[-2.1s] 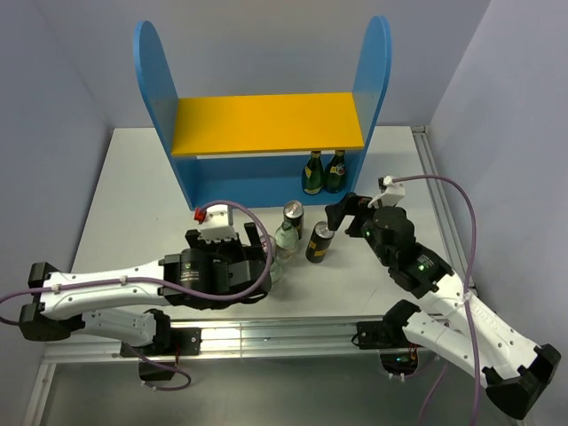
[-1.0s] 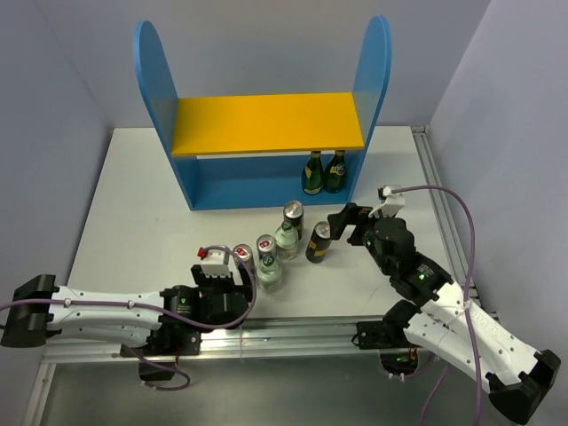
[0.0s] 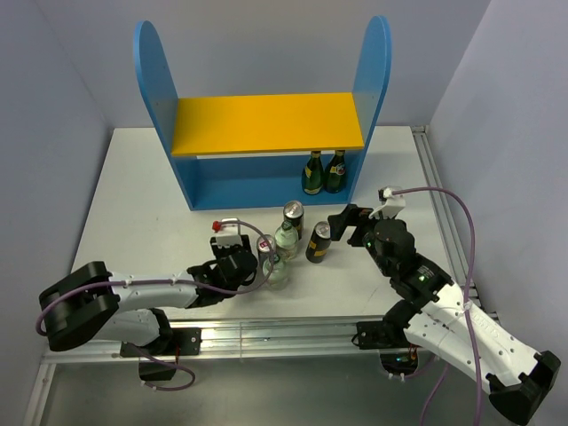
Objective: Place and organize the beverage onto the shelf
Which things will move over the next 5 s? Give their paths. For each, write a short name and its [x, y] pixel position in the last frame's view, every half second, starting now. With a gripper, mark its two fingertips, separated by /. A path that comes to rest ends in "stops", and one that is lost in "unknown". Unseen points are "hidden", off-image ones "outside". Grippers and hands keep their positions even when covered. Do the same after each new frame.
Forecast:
clear bottle with green cap: [275, 272] [275, 272] [275, 272] [275, 272] [275, 272] [275, 272] [275, 272] [277, 271] [282, 269] [293, 263] [300, 262]
robot's left gripper: [232, 246]/[248, 245] [231, 225]/[250, 224] [192, 124]/[213, 117] [180, 107]/[200, 102] [176, 110]/[200, 104] [178, 116]/[213, 109] [192, 151]/[230, 144] [219, 243]/[253, 243] [233, 264]/[265, 265] [246, 262]/[277, 263] [249, 252]/[278, 253]

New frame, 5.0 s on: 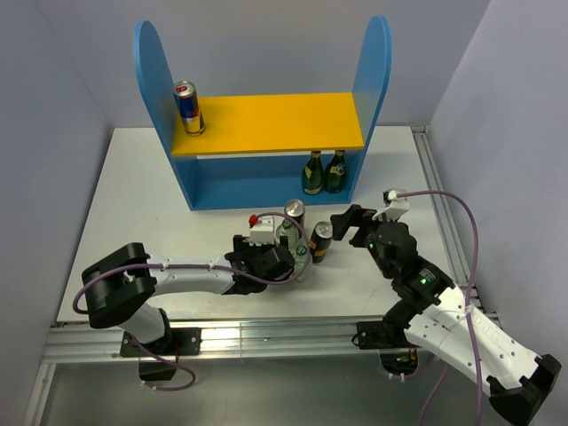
clear bottle with green cap: [300, 262] [300, 263] [300, 264] [300, 264] [300, 264] [300, 264] [300, 264] [300, 264] [300, 264] [300, 264] [312, 265]
robot's left gripper: [249, 253]/[279, 253] [254, 247]/[272, 247] [245, 241]/[263, 241] [224, 152]/[245, 148] [211, 110]/[230, 107] [206, 109]/[225, 106] [205, 115]/[238, 110] [218, 137]/[253, 135] [221, 207]/[256, 205] [249, 251]/[278, 255] [274, 244]/[302, 251]

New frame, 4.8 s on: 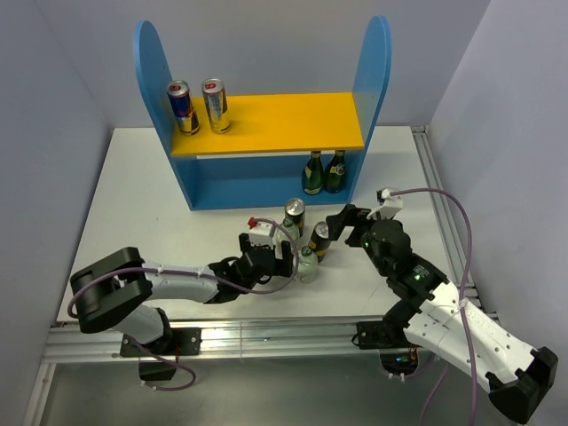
clear bottle with green cap: [287, 237] [287, 237] hidden hidden hidden hidden hidden hidden hidden [210, 183] [210, 183]
clear bottle with green cap: [305, 265] [320, 265] stops
robot's left gripper: [265, 250]/[292, 256] [280, 239]/[308, 245] [278, 230]/[299, 234] [256, 233]/[278, 236] [220, 210]/[242, 208] [208, 193]/[228, 188] [201, 186]/[221, 180] [197, 187]/[224, 179] [204, 194]/[233, 186] [251, 263]/[282, 268] [293, 277]/[322, 291]

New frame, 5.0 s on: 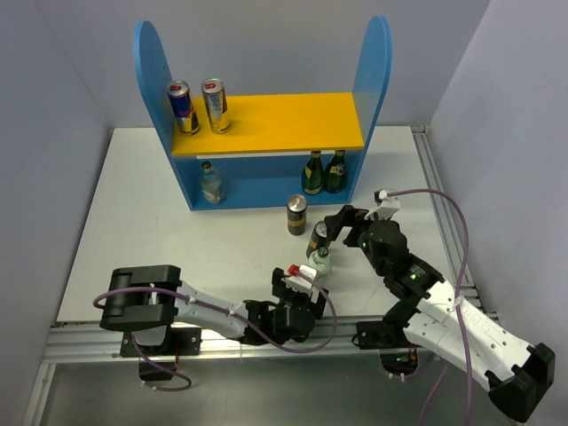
clear bottle with green cap: [319, 265] hidden hidden hidden hidden hidden hidden hidden hidden [232, 185] [232, 185]
robot's left gripper: [294, 276]/[323, 289] [310, 259]/[332, 268] [304, 256]/[325, 264] [256, 244]/[278, 248] [223, 209]/[244, 207] [223, 190]/[244, 187] [221, 185]/[240, 182] [218, 180]/[245, 175] [221, 187]/[250, 182] [219, 208]/[250, 203] [258, 236]/[287, 242]
robot's right gripper: [326, 217]/[355, 219] [326, 217]/[355, 219] [326, 219]/[355, 221] [326, 219]/[355, 221] [326, 218]/[354, 220] [325, 220]/[353, 222] [323, 220]/[352, 222] [323, 221]/[351, 223] [324, 220]/[352, 222] [324, 221]/[352, 223] [319, 233]/[346, 233]

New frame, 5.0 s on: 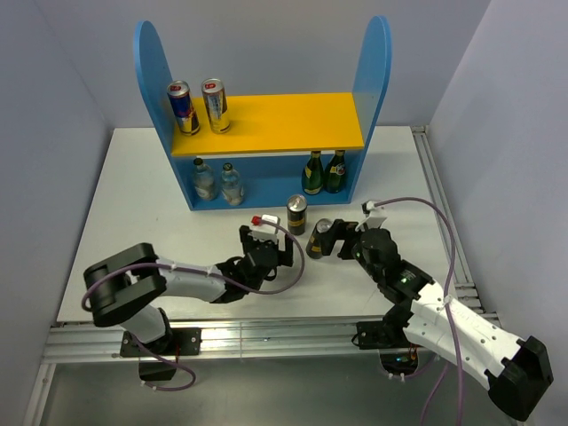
black can with yellow band: [319, 239] [319, 239] [319, 239] [319, 239] [318, 237] [324, 234] [336, 175] [334, 134] [339, 113] [343, 107] [340, 104]
robot's left gripper: [262, 235]/[291, 241] [272, 216]/[300, 221] [279, 208]/[306, 213] [291, 199]/[306, 202] [282, 203]/[298, 206] [275, 221]/[293, 225] [279, 235]/[297, 239] [284, 241]/[302, 245] stops
robot's right gripper: [318, 235]/[345, 234] [313, 241]/[339, 241] [310, 238]/[336, 238] [309, 237]/[335, 237] [312, 236]/[329, 237] [312, 235]/[331, 235] [324, 169]/[348, 170] [317, 132]/[342, 133] [333, 112]/[357, 115] [335, 104]/[358, 109] [321, 119]/[354, 125]

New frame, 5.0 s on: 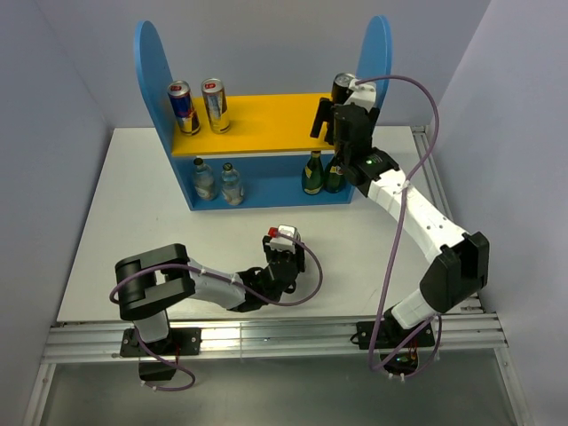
black can with yellow band: hidden hidden hidden hidden hidden [296, 106] [304, 106] stops
robot's left gripper: [285, 242]/[303, 246] [286, 245]/[305, 249] [280, 241]/[299, 246] [290, 148]/[314, 152] [279, 111]/[301, 115] [286, 104]/[307, 108] [296, 103]/[316, 107] [295, 107]/[326, 112] [289, 113]/[321, 119] [269, 165]/[302, 173] [171, 196]/[206, 189]
robot's right gripper: [321, 119]/[354, 125] [332, 133]/[366, 141] [345, 163]/[378, 172] [350, 182]/[382, 191] [352, 189]/[383, 199] [350, 190]/[381, 200] [350, 190]/[380, 199] [349, 190]/[380, 199] [349, 191]/[379, 200] [347, 194]/[377, 202] [352, 176]/[381, 178]

